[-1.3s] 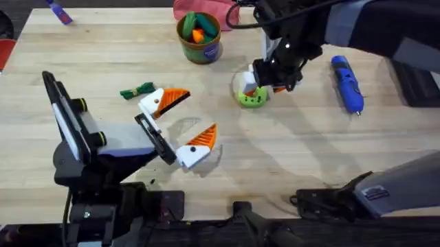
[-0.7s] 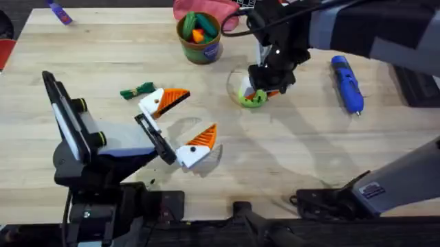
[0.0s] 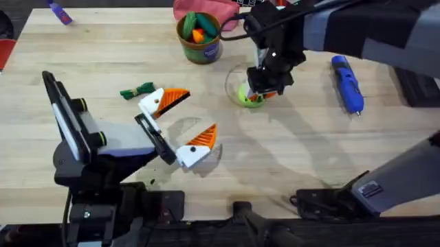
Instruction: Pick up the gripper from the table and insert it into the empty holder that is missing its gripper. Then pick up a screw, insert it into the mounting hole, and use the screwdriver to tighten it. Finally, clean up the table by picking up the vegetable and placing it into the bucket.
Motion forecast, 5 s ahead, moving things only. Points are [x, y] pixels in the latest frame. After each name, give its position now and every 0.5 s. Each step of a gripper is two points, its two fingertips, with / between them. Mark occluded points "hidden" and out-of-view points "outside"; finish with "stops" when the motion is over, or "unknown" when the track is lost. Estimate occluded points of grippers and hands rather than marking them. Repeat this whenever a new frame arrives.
right gripper: [253, 100]/[260, 98] [246, 81]/[252, 80] [239, 62]/[244, 61] [232, 43]/[236, 43] [196, 63]/[199, 64] [173, 84]/[176, 85] [166, 91]/[169, 93] [164, 94]/[166, 96] [162, 97]/[164, 99] stops

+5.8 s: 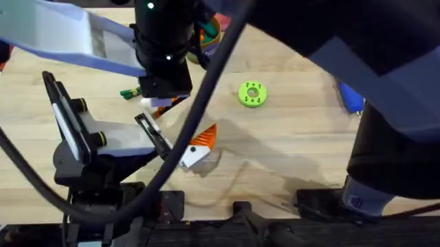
right gripper: [159, 99]/[162, 101] [158, 99]/[161, 102] [158, 99]/[161, 102] [157, 100]/[160, 102] [157, 100]/[159, 103] [156, 99]/[159, 105] [156, 98]/[159, 106] [159, 87]/[165, 102] [162, 74]/[171, 96] [193, 64]/[209, 85] [267, 59]/[292, 69]

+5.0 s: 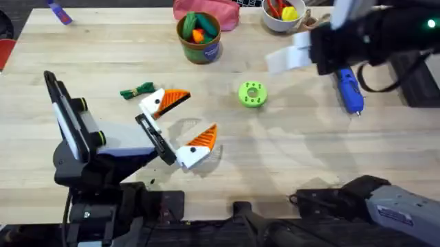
small black screw: [157, 101] [157, 101] [157, 101] [160, 104] [169, 117] stops
left gripper: [190, 94]/[216, 124] [190, 94]/[216, 124] [190, 94]/[216, 124] [193, 96]/[213, 121] [201, 106]/[203, 108] stops
right gripper: [267, 59]/[292, 69] [310, 62]/[345, 73] [334, 67]/[375, 79] [331, 72]/[371, 85] [331, 72]/[371, 85] [332, 73]/[372, 83] [329, 75]/[367, 82] [326, 78]/[362, 80] [324, 80]/[357, 79] [329, 79]/[355, 80] [333, 78]/[354, 80]

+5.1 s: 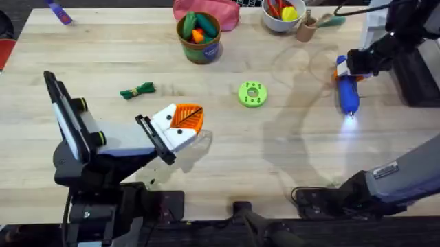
blue electric screwdriver: [347, 86] [336, 58] [324, 30] [313, 1] [244, 1] [187, 12] [158, 31] [147, 43] [138, 46] [131, 50] [128, 52]
right gripper: [334, 78]/[353, 80] outside outside outside outside outside [133, 6]/[144, 1] [115, 21]/[128, 5] [110, 34]/[126, 11] [110, 52]/[124, 20] [110, 59]/[124, 25]

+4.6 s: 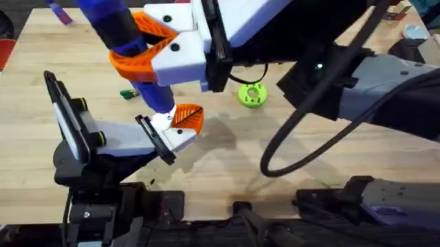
small black screw: [169, 117] [169, 117] [169, 117] [169, 117] [169, 117] [169, 117] [169, 117] [169, 117] [169, 117] [169, 117] [160, 108]
blue electric screwdriver: [129, 51] [127, 53] [128, 55] [129, 58] [129, 44] [168, 35] [245, 42] [286, 60] [317, 74] [310, 76] [308, 75]
left gripper: [201, 106]/[203, 108] [201, 106]/[203, 108] [201, 106]/[203, 108] [201, 106]/[203, 108] [201, 106]/[203, 108] [201, 106]/[203, 108] [201, 106]/[203, 108] [201, 106]/[203, 108] [201, 106]/[203, 108] [201, 106]/[203, 108] [192, 97]/[206, 110]
right gripper: [110, 56]/[124, 22] [110, 60]/[124, 26] [111, 62]/[124, 30] [112, 67]/[125, 34] [98, 40]/[114, 13] [135, 25]/[151, 4] [221, 37]/[231, 20] [265, 62]/[272, 46] [299, 84]/[303, 68] [292, 93]/[301, 66] [282, 70]/[291, 41]

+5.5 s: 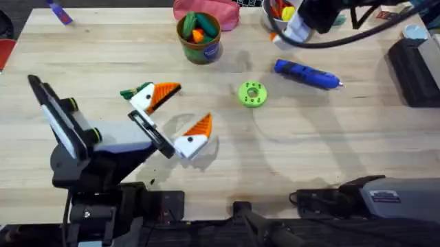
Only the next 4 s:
small black screw: [148, 97] [108, 92] hidden hidden hidden hidden hidden hidden hidden
left gripper: [181, 86]/[210, 113] [144, 76]/[185, 92] [151, 73]/[171, 86] [164, 75]/[166, 89] [160, 76]/[160, 90] [154, 78]/[154, 92] [139, 87]/[145, 103] [130, 85]/[140, 103] [131, 84]/[145, 107]
right gripper: [271, 38]/[278, 10] [269, 21]/[274, 3] [270, 13]/[274, 0] [272, 19]/[276, 1] [271, 31]/[277, 11] [269, 43]/[277, 25] [269, 50]/[277, 32] [269, 51]/[277, 33] [269, 54]/[278, 36]

